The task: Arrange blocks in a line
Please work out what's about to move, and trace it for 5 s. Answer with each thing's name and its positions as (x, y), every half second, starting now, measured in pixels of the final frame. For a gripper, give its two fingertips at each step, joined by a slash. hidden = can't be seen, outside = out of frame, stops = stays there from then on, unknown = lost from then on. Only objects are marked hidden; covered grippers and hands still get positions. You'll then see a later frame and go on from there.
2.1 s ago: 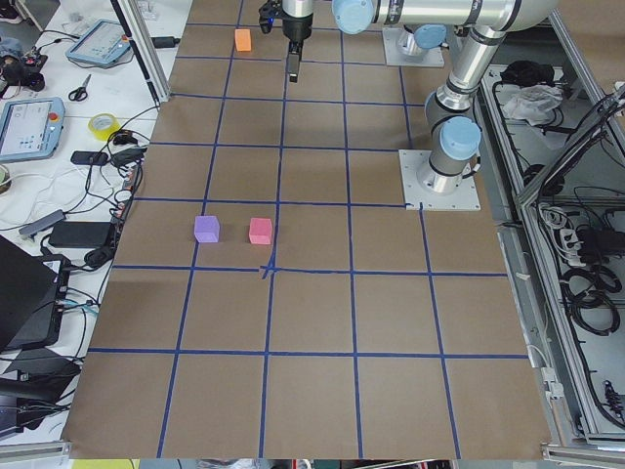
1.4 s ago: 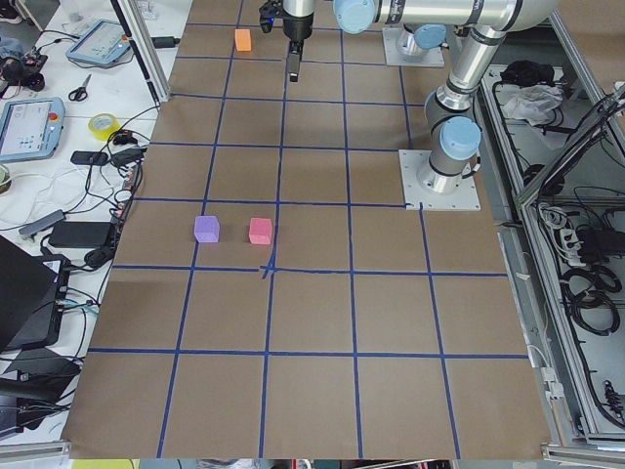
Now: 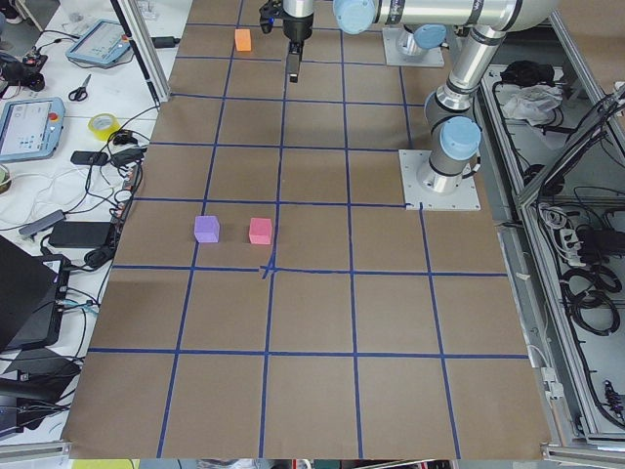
robot's right gripper: outside outside outside outside (260, 10)/outside (251, 30)/(251, 16) (249, 40)/(249, 27) (247, 41)/(247, 28) (245, 42)/(245, 28) (245, 44)/(245, 32) (242, 39)/(242, 31)

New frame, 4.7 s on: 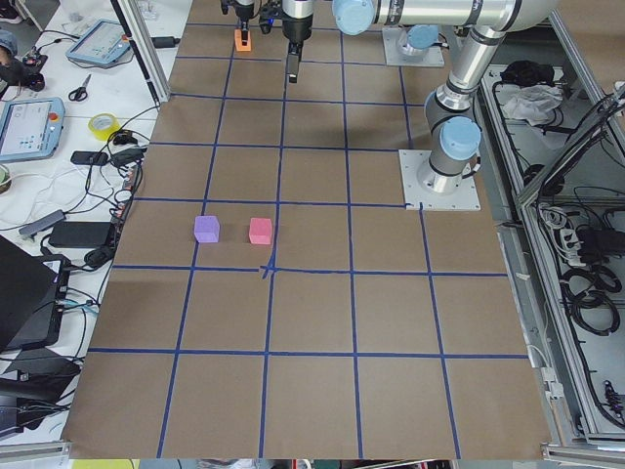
orange block: (243, 40) (242, 45) (241, 51) (242, 58) (246, 73) (251, 88) (253, 97) stops
robot's left gripper: (293, 83)/(296, 63) (293, 83)/(297, 63) (294, 83)/(297, 63) (296, 82)/(299, 62) (299, 87)/(302, 68) (299, 89)/(302, 70) (299, 89)/(302, 70) (297, 88)/(301, 69) (296, 90)/(300, 71) (291, 92)/(294, 72) (278, 82)/(280, 62)
robot's right gripper: (245, 44)/(245, 34) (240, 35)/(240, 26) (238, 40)/(239, 32) (243, 63)/(247, 55) (252, 83)/(256, 75) (256, 95)/(259, 86) (255, 104)/(258, 95) (254, 102)/(256, 91) (254, 85)/(259, 71) (258, 39)/(262, 24) outside

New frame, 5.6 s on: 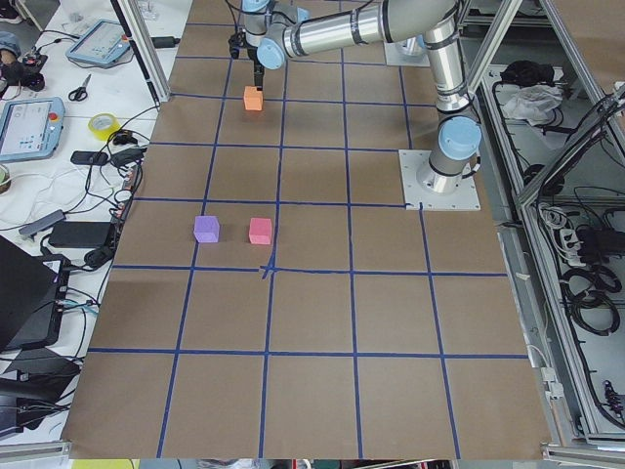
orange block: (253, 99) (253, 99) (252, 97) (248, 92) (224, 126) (222, 151) (224, 176) (227, 200) (231, 224) (233, 227) (235, 229)
robot's left gripper: (261, 90)/(262, 72) (254, 102)/(255, 85) (255, 108)/(256, 97) (247, 102)/(248, 91) (225, 130)/(225, 118) (226, 175)/(226, 161) (229, 206)/(231, 190) (231, 231)/(233, 215) (233, 235)/(234, 219) (236, 237)/(237, 222) (239, 239)/(241, 223)

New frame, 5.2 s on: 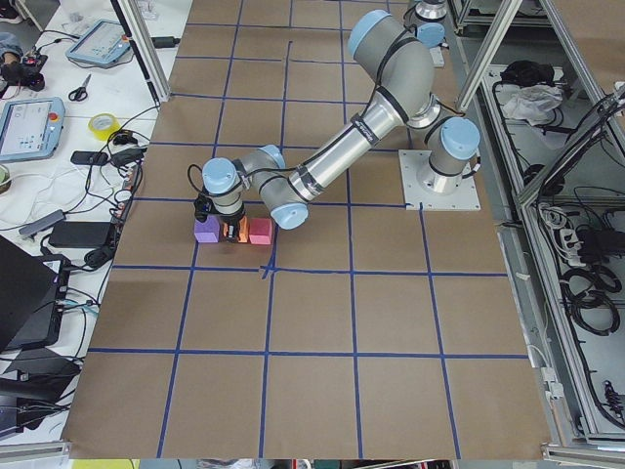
robot's left gripper: (239, 239)/(241, 224) (239, 240)/(241, 225) (235, 237)/(238, 212) (239, 206)/(243, 181) (250, 130)/(252, 107) (271, 83)/(275, 63) (279, 74)/(282, 54) (286, 75)/(288, 55) (293, 75)/(294, 55) stops

